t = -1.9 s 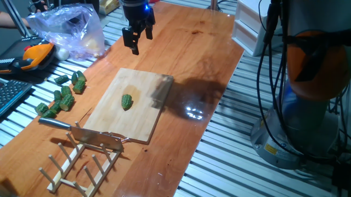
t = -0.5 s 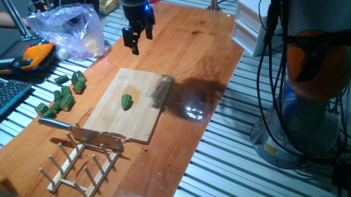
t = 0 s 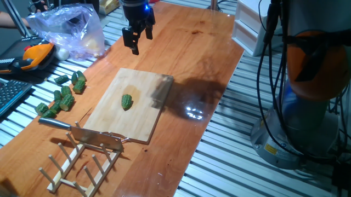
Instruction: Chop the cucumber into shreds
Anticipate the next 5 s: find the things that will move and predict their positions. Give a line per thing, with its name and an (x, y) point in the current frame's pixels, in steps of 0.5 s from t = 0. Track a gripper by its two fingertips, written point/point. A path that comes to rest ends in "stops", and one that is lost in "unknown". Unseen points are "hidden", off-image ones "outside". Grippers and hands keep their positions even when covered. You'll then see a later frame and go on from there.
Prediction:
gripper: (135, 53)/(149, 39) (135, 53)/(149, 39) (138, 53)/(147, 42) (142, 51)/(145, 47) (143, 49)/(143, 49) (143, 49)/(143, 49) (143, 49)/(143, 49) (143, 49)/(143, 49) (139, 55)/(139, 55) (132, 68)/(132, 68) (128, 72)/(128, 72)

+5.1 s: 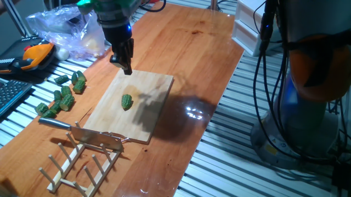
gripper: (128, 72)/(128, 72) (127, 72)/(127, 72) (111, 81)/(111, 81) (107, 85)/(107, 85) (107, 85)/(107, 85) (107, 85)/(107, 85) (94, 95)/(94, 95) (90, 108)/(90, 108) (89, 119)/(95, 113) (90, 123)/(96, 117) (88, 124)/(97, 113)

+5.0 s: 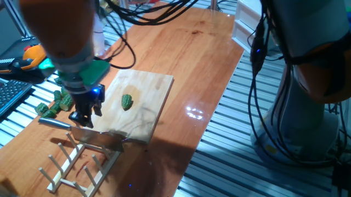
steel cleaver: (87, 135) (87, 135) (87, 135) (87, 135) (87, 135) (88, 135) (85, 132) (81, 129) (80, 126) stops
gripper: (88, 124)/(97, 113) (90, 123)/(96, 115) (88, 124)/(97, 113) (84, 128)/(90, 120) (83, 131)/(88, 124) (87, 133)/(90, 128) (88, 131)/(88, 130) (82, 125)/(83, 124) (80, 122)/(80, 121) stops

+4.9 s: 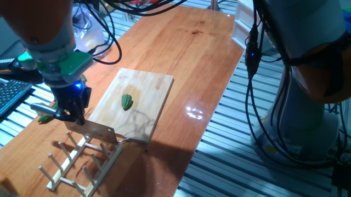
steel cleaver: (80, 125) (80, 125) (82, 116) (84, 94) (94, 88) (104, 83) (105, 82) (109, 83) (114, 87) (115, 91) (116, 94)
gripper: (79, 121)/(80, 120) (79, 120)/(80, 120) (80, 119)/(80, 119) (84, 95)/(84, 95) (93, 83)/(94, 83) (103, 80)/(103, 79) (105, 79)/(105, 78) (105, 78)/(105, 78) (113, 81)/(114, 81) (116, 87)/(116, 87) (116, 90)/(116, 90)

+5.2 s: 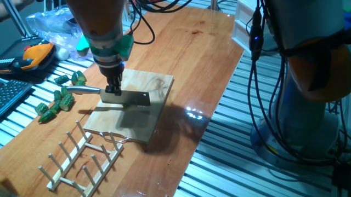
steel cleaver: (116, 96) (115, 95) (114, 91) (115, 93) (115, 96) (114, 96) (114, 89) (115, 88) (116, 88) (118, 91) (118, 91)
gripper: (117, 93)/(117, 93) (116, 93)/(116, 93) (113, 88)/(113, 87) (115, 90)/(115, 89) (116, 94)/(116, 94) (114, 95)/(115, 94) (113, 86)/(113, 85) (114, 85)/(114, 84) (115, 85)/(115, 85) (117, 88)/(117, 88) (118, 90)/(119, 90)

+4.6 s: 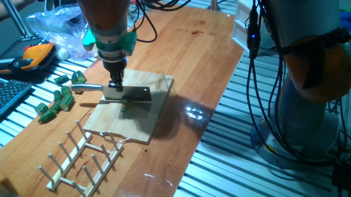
steel cleaver: (118, 92) (118, 91) (117, 90) (116, 89) (116, 86) (116, 85) (118, 87) (120, 89) (119, 87) (117, 83) (117, 81)
gripper: (118, 89)/(118, 89) (119, 90)/(119, 90) (119, 91)/(119, 91) (115, 87)/(116, 87) (115, 85)/(115, 84) (115, 83)/(116, 83) (117, 85)/(117, 84) (120, 88)/(120, 88) (118, 87)/(118, 86) (117, 83)/(117, 82) (117, 79)/(117, 79)

